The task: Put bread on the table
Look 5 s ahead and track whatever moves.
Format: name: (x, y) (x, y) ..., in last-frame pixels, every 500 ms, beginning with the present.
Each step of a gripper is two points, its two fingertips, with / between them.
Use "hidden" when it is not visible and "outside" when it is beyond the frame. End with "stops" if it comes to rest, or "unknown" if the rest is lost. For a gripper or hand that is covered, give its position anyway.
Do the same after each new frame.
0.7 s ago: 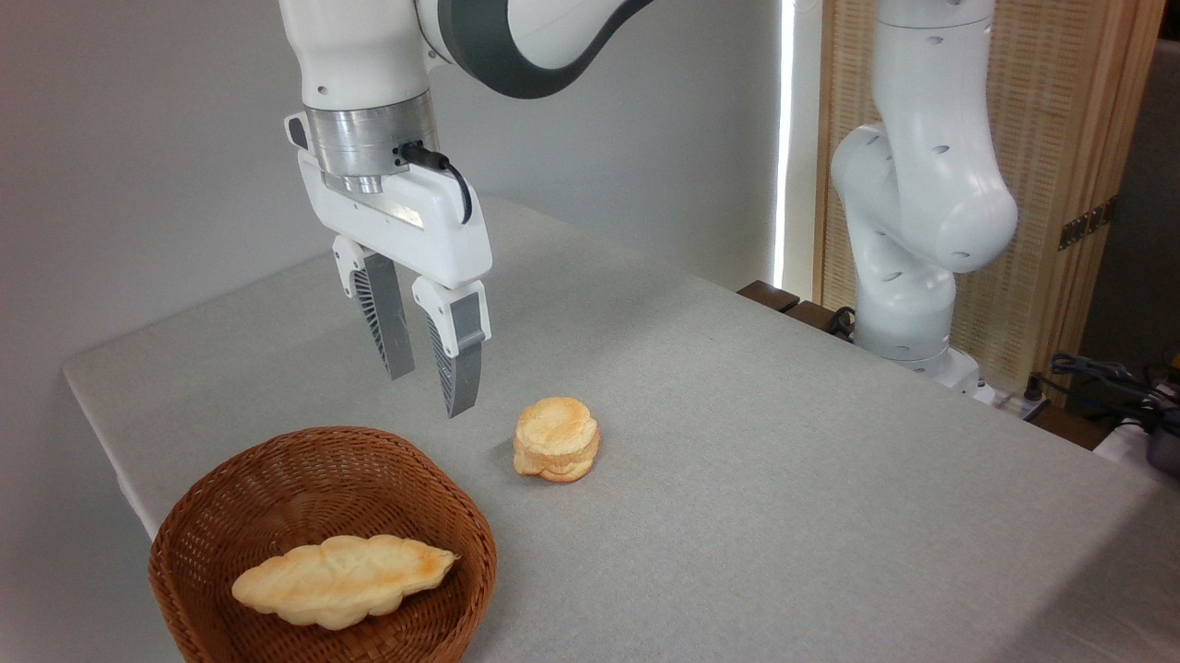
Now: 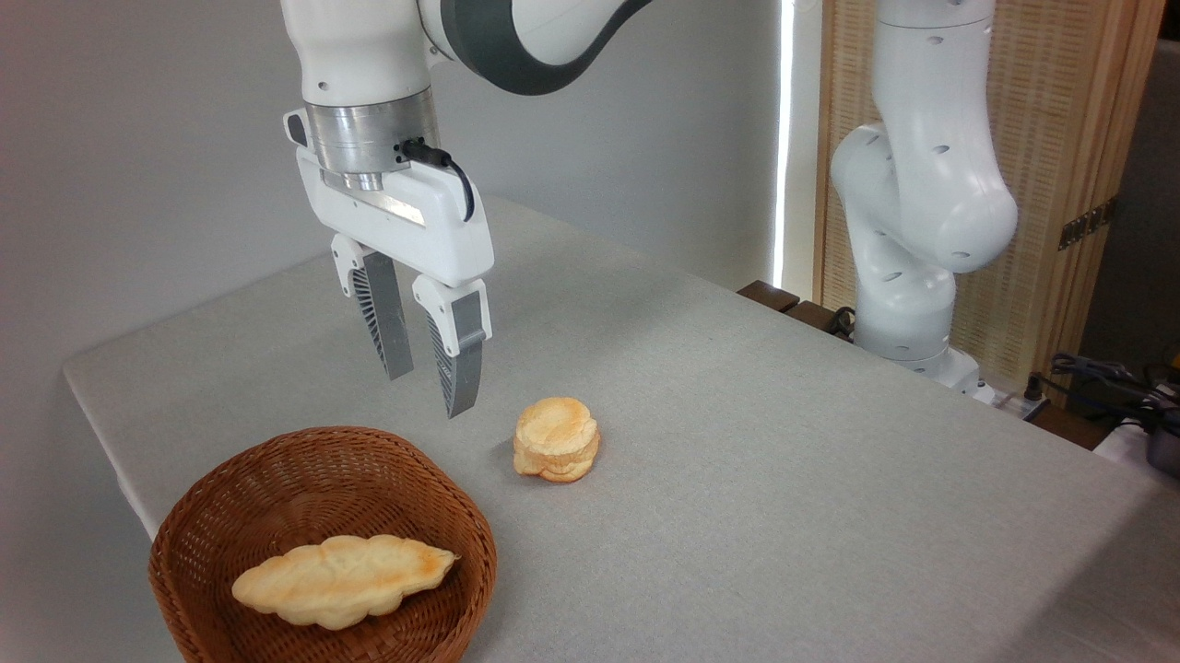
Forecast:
white robot gripper with gray fingers: (400, 374)/(461, 411) (401, 375)/(462, 413) (401, 376)/(464, 415) (402, 378)/(465, 416) (395, 378)/(457, 417) (370, 387)/(424, 429) (373, 436)/(406, 485) (377, 486)/(387, 541) (376, 534)/(385, 591) (373, 564)/(383, 621) (370, 567)/(377, 614)

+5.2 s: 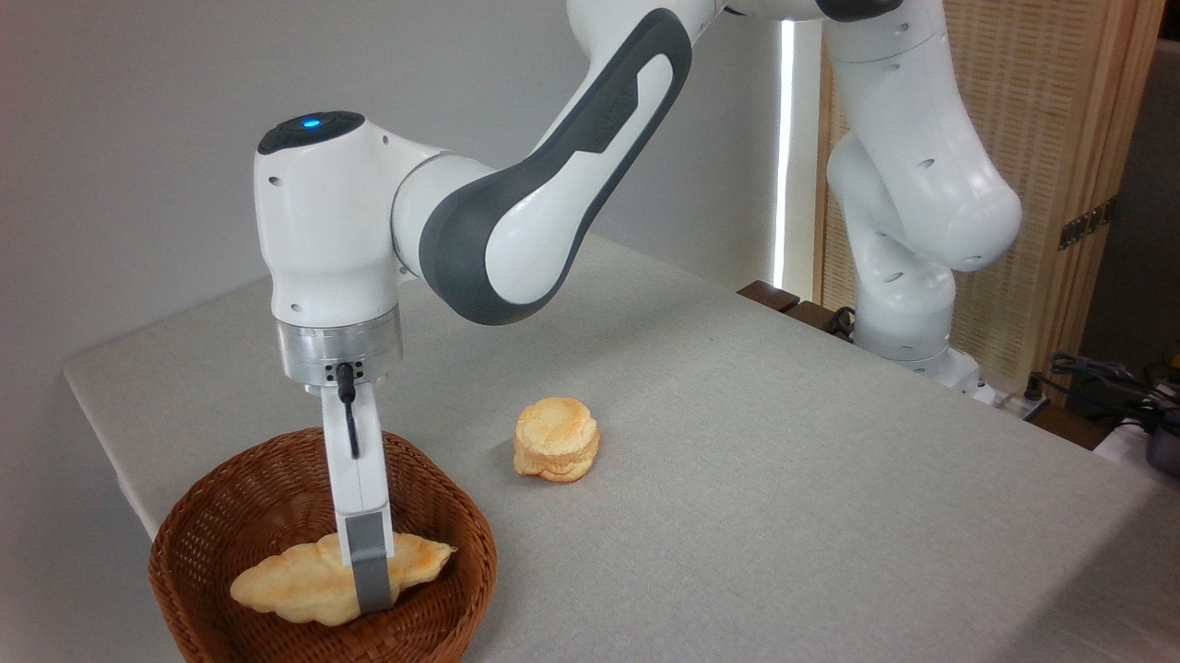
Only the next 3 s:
long leaf-shaped bread: (339, 576) (312, 532) (336, 441) (415, 373) (453, 381) (479, 406) (504, 431)
white robot gripper with gray fingers: (369, 569)/(374, 610) (346, 515)/(350, 553) (365, 421)/(379, 453) (434, 350)/(464, 378) (457, 336)/(498, 367) (466, 335)/(517, 370) (476, 334)/(536, 373)

